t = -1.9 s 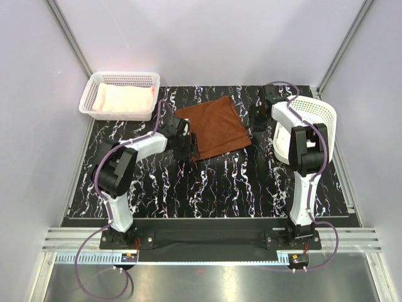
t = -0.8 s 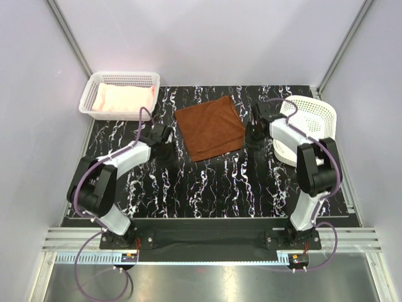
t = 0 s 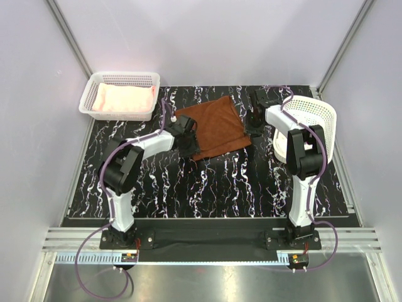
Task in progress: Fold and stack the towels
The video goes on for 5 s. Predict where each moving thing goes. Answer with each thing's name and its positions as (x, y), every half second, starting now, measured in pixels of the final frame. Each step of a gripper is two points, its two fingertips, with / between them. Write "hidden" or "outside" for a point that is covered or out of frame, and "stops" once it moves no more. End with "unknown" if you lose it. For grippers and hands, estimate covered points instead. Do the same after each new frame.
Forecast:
brown towel: (212, 128) (212, 129) (210, 134) (207, 146) (206, 152) stops
robot's left gripper: (192, 155)/(199, 153) (190, 156)/(190, 156) (182, 162)/(182, 162) (164, 178)/(174, 177) (165, 175)/(173, 173) (169, 174)/(176, 172) (171, 173)/(175, 172) (175, 172)/(175, 172) (176, 170)/(176, 170) (176, 169)/(179, 169) (179, 167)/(179, 167)
robot's right gripper: (245, 136)/(250, 137) (246, 143)/(251, 144) (247, 154)/(247, 154) (239, 175)/(243, 176) (232, 160)/(238, 161) (237, 161)/(243, 162) (237, 162)/(240, 163) stops

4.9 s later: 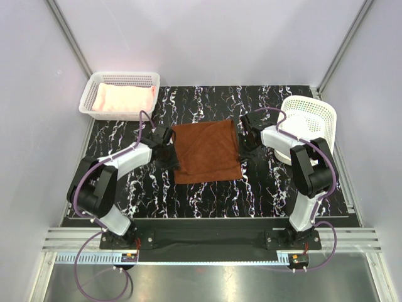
brown towel: (206, 152) (207, 152) (207, 151) (207, 152) (207, 152) (207, 152) (207, 152) (207, 152) (207, 145) (206, 142) (206, 140)
robot's left gripper: (178, 168)/(179, 168) (179, 161)/(179, 161) (175, 134)/(175, 134) (182, 151)/(189, 150) (204, 146)/(214, 145) (202, 151)/(213, 150) (202, 153)/(210, 153) (203, 153)/(204, 153) (194, 132)/(194, 132) (177, 100)/(177, 100) (175, 105)/(175, 105)
robot's right gripper: (238, 161)/(239, 161) (236, 155)/(236, 155) (233, 115)/(233, 115) (238, 142)/(238, 142) (234, 143)/(234, 143) (233, 143)/(233, 143) (233, 143)/(233, 143) (234, 145)/(234, 145) (236, 113)/(236, 113) (237, 88)/(237, 88) (237, 104)/(237, 104)

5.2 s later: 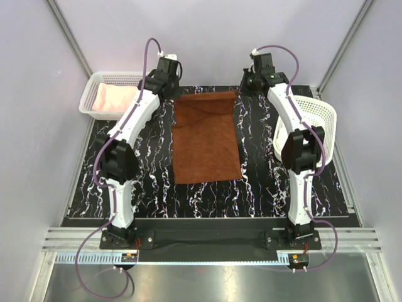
brown towel: (206, 138) (205, 137) (207, 148) (207, 154) (207, 156) (206, 159) (205, 162) (204, 163) (204, 166) stops
robot's left gripper: (173, 95)/(173, 95) (172, 94)/(172, 94) (175, 136)/(175, 136) (178, 162)/(178, 162) (177, 157)/(177, 157) (171, 161)/(171, 161) (174, 178)/(174, 178) (176, 178)/(176, 178) (173, 194)/(173, 194) (171, 199)/(179, 198) (171, 173)/(183, 172)
robot's right gripper: (237, 94)/(237, 94) (235, 89)/(235, 89) (240, 131)/(240, 131) (243, 155)/(243, 155) (241, 152)/(241, 152) (242, 161)/(242, 161) (237, 174)/(237, 174) (240, 166)/(240, 166) (240, 183)/(240, 183) (240, 184)/(244, 185) (240, 176)/(242, 176)

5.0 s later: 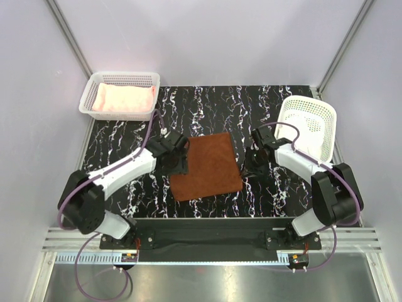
brown towel: (204, 167) (204, 167) (204, 167) (203, 166) (202, 165) (202, 165) (202, 165) (202, 164) (203, 157) (204, 150) (205, 147)
robot's left gripper: (171, 174)/(184, 173) (165, 154)/(178, 152) (167, 143)/(178, 146) (163, 141)/(172, 143) (161, 137)/(170, 140) (163, 137)/(170, 140) (165, 139)/(169, 141) (168, 140)/(168, 140) (171, 137)/(171, 137) (168, 126)/(168, 126) (168, 124)/(168, 124)
robot's right gripper: (241, 176)/(242, 176) (237, 181)/(241, 182) (219, 132)/(225, 132) (229, 136)/(232, 136) (226, 136)/(231, 134) (228, 134)/(232, 133) (227, 134)/(229, 133) (227, 135)/(228, 134) (227, 130)/(227, 130) (231, 119)/(231, 119) (234, 116)/(234, 116)

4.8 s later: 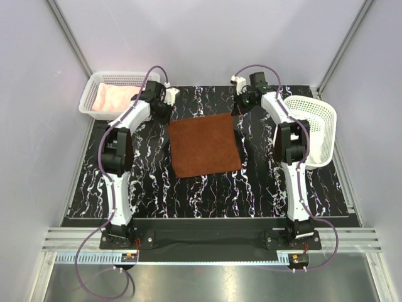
brown towel: (204, 145) (205, 149) (206, 152) (207, 156) (207, 157) (207, 159) (207, 161) (207, 162) stops
robot's left gripper: (168, 124)/(168, 124) (170, 123)/(170, 123) (171, 137)/(171, 137) (175, 147)/(175, 147) (173, 156)/(173, 156) (174, 162)/(174, 162) (175, 168)/(175, 168) (168, 170)/(174, 173) (176, 164)/(184, 165) (169, 176)/(178, 176) (168, 178)/(176, 177)
robot's right gripper: (233, 115)/(233, 115) (236, 115)/(236, 115) (239, 125)/(239, 125) (242, 138)/(242, 138) (242, 148)/(242, 148) (242, 154)/(242, 154) (243, 159)/(243, 159) (241, 167)/(246, 167) (237, 157)/(242, 158) (235, 167)/(241, 168) (236, 170)/(243, 172)

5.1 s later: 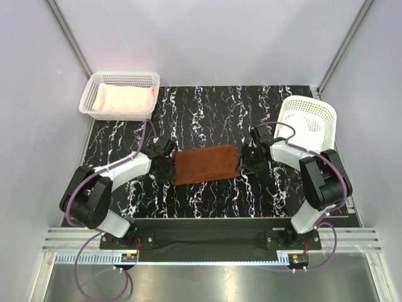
brown towel: (205, 164) (205, 164) (205, 164) (205, 165) (205, 169) (205, 171) (205, 171) (204, 171) (204, 172) (205, 172) (193, 152)
robot's left gripper: (168, 181)/(175, 181) (173, 181)/(173, 181) (173, 181)/(173, 181) (171, 181)/(171, 181) (165, 184)/(172, 183) (162, 165)/(172, 163) (168, 173)/(177, 170) (168, 173)/(177, 170) (170, 173)/(178, 170) (176, 171)/(176, 171) (172, 134)/(172, 134)
robot's right gripper: (236, 171)/(243, 172) (237, 169)/(243, 171) (240, 170)/(240, 170) (242, 172)/(242, 172) (239, 180)/(244, 182) (223, 167)/(226, 168) (214, 177)/(216, 178) (203, 170)/(204, 170) (200, 180)/(202, 181) (202, 159)/(208, 159) (205, 150)/(220, 148)

